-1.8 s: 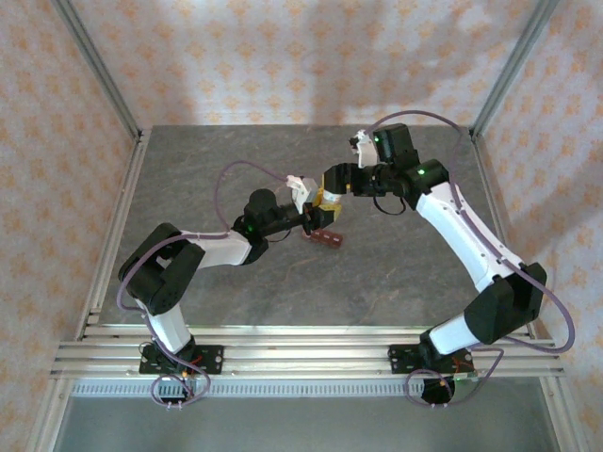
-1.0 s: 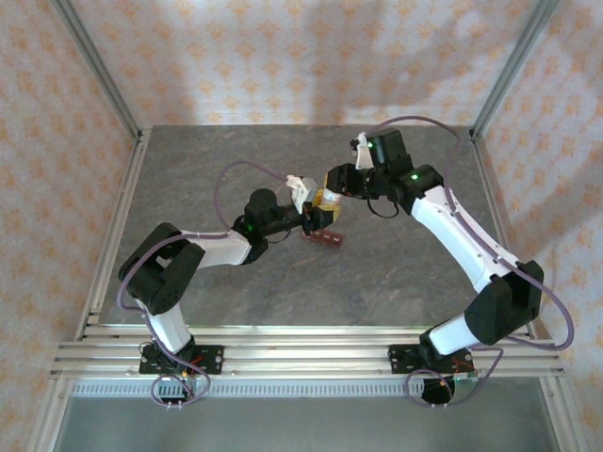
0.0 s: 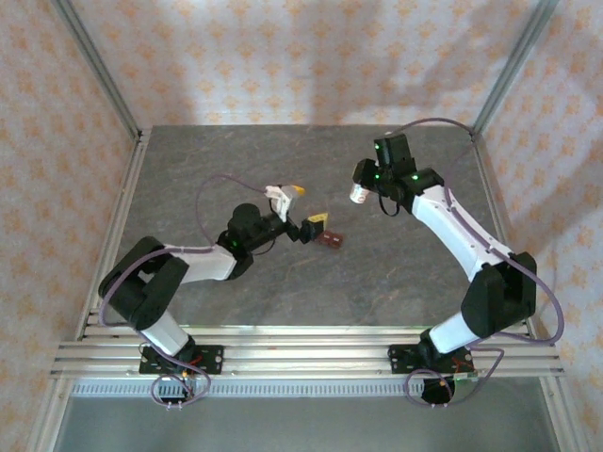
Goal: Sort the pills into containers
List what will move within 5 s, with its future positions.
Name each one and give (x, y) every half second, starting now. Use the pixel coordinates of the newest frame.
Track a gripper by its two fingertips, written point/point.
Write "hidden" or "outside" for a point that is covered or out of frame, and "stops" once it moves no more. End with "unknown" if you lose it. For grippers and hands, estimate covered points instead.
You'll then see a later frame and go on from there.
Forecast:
white pill bottle: (360, 190) (365, 195) (371, 200) (375, 203) (375, 203) hidden hidden (375, 203) stops
robot's left gripper: (304, 191)/(326, 214) (284, 183)/(312, 202) (266, 174)/(298, 188) (258, 178)/(291, 187) (268, 174)/(297, 182) (290, 182)/(290, 182) (299, 194)/(299, 194) (306, 199)/(306, 199) (309, 202)/(309, 202) (310, 208)/(310, 208) (309, 211)/(309, 212)
robot's right gripper: (361, 173)/(372, 176) (378, 178)/(388, 182) (375, 188)/(385, 192) (370, 190)/(390, 199) (361, 166)/(382, 175) (341, 216)/(363, 221) (336, 236)/(358, 239) stops

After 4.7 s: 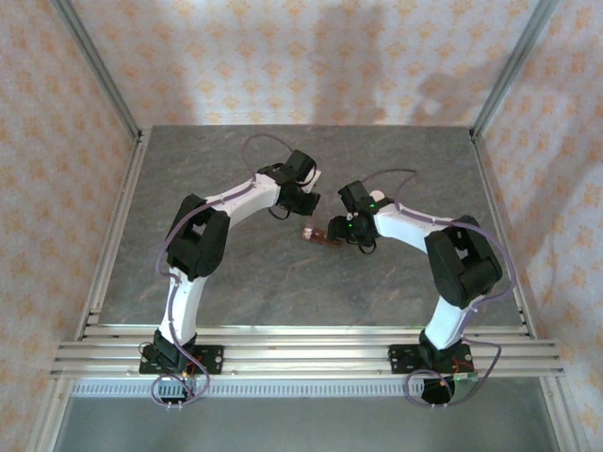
robot's left gripper: (309, 209)/(310, 209) (310, 213)/(310, 213) (308, 222)/(308, 222) (308, 227)/(308, 227) (307, 236)/(308, 236) (306, 234)/(306, 234) (305, 234)/(305, 234) (305, 234)/(305, 234) (308, 214)/(311, 215) (260, 165)/(294, 173) (212, 181)/(250, 184)
robot's right gripper: (334, 236)/(355, 239) (334, 235)/(354, 238) (334, 235)/(354, 238) (333, 235)/(354, 238) (333, 234)/(353, 238) (333, 234)/(353, 237) (333, 234)/(353, 237) (333, 234)/(353, 237) (329, 217)/(350, 220) (352, 176)/(379, 184) (411, 178)/(445, 195)

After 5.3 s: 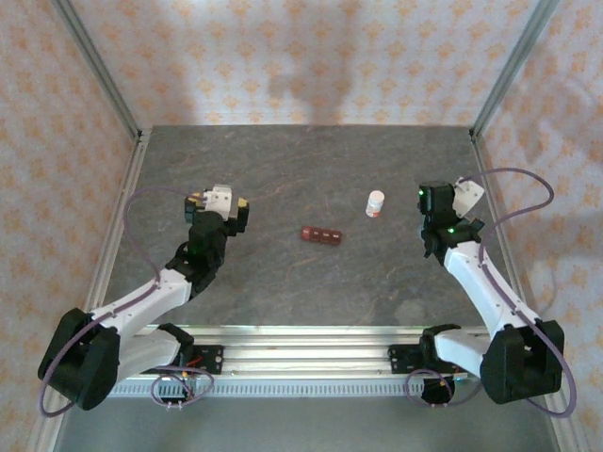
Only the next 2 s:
robot's left gripper: (200, 195)/(237, 199) (190, 211)/(225, 213) (190, 210)/(224, 211) (185, 210)/(218, 211) (187, 205)/(219, 205)
robot's right gripper: (441, 197)/(472, 219) (445, 212)/(473, 233) (431, 214)/(461, 231) (417, 210)/(449, 222) (411, 204)/(442, 213)

